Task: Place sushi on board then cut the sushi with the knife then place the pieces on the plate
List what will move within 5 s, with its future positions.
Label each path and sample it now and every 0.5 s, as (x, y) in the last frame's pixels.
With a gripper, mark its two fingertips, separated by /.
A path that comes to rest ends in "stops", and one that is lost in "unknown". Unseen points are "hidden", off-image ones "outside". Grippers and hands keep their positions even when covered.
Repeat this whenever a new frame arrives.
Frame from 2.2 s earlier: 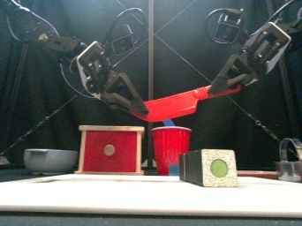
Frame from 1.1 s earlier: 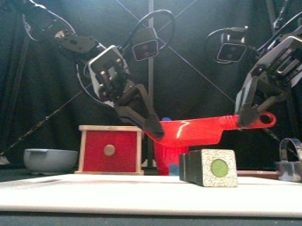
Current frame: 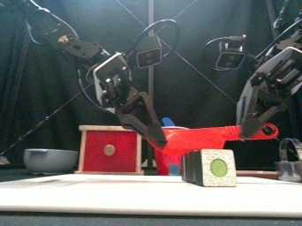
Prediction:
red plastic knife: (210, 140) (210, 151) (211, 165) (209, 165) (208, 132) (209, 134) (211, 136) (212, 138) (213, 145) (215, 156) (216, 154)
left gripper: (164, 146)/(161, 145) (163, 156)/(160, 155) (161, 167)/(158, 166) (160, 167)/(158, 166) (161, 134)/(158, 134) (161, 136)/(159, 136) (162, 139)/(159, 138) (162, 141)/(159, 141) (162, 148)/(159, 148) (161, 158)/(158, 157) (160, 158)/(157, 156)
right gripper: (243, 138)/(240, 138) (243, 150)/(240, 150) (244, 167)/(241, 166) (240, 168)/(237, 167) (239, 132)/(236, 133) (243, 134)/(240, 134) (246, 135)/(243, 136) (250, 137)/(246, 137) (251, 145)/(247, 145) (254, 158)/(250, 158) (257, 157)/(252, 156)

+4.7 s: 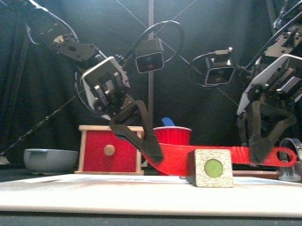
red plastic knife: (216, 159) (217, 151) (217, 138) (218, 120) (224, 129) (228, 132) (228, 131) (226, 127) (226, 128) (228, 129) (228, 130)
left gripper: (160, 162)/(157, 160) (160, 154)/(157, 153) (160, 143)/(157, 143) (161, 126)/(158, 126) (163, 134)/(159, 134) (164, 136)/(161, 136) (163, 135)/(160, 135) (164, 133)/(160, 133) (163, 136)/(160, 136) (163, 138)/(160, 138) (164, 138)/(160, 138)
right gripper: (255, 163)/(251, 162) (257, 152)/(253, 152) (259, 137)/(254, 137) (259, 114)/(255, 116) (268, 127)/(263, 128) (273, 132)/(267, 133) (273, 131)/(267, 132) (272, 125)/(266, 126) (272, 125)/(266, 126) (274, 125)/(268, 127) (275, 126)/(269, 127)

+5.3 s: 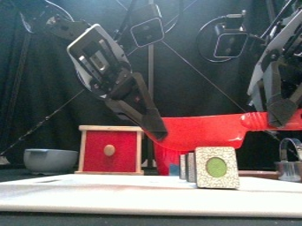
red plastic knife: (228, 131) (229, 130) (229, 128) (229, 127) (229, 133) (231, 145) (233, 158) (238, 153) (236, 106) (252, 102) (272, 109)
toy sushi piece 1: (216, 167) (216, 168) (216, 168) (217, 168) (217, 168) (217, 168) (218, 168) (224, 169) stops
left gripper: (164, 139)/(160, 139) (164, 139)/(160, 139) (163, 138)/(160, 138) (163, 137)/(160, 137) (163, 141)/(160, 141) (163, 149)/(159, 148) (162, 158)/(159, 157) (163, 155)/(160, 154) (168, 112)/(165, 113) (165, 104)/(162, 107) (160, 104)/(158, 111)
right gripper: (276, 126)/(269, 128) (277, 125)/(270, 127) (276, 123)/(270, 125) (276, 123)/(270, 124) (278, 130)/(272, 131) (282, 145)/(276, 145) (287, 162)/(281, 161) (295, 159)/(288, 158) (286, 104)/(280, 105) outside outside

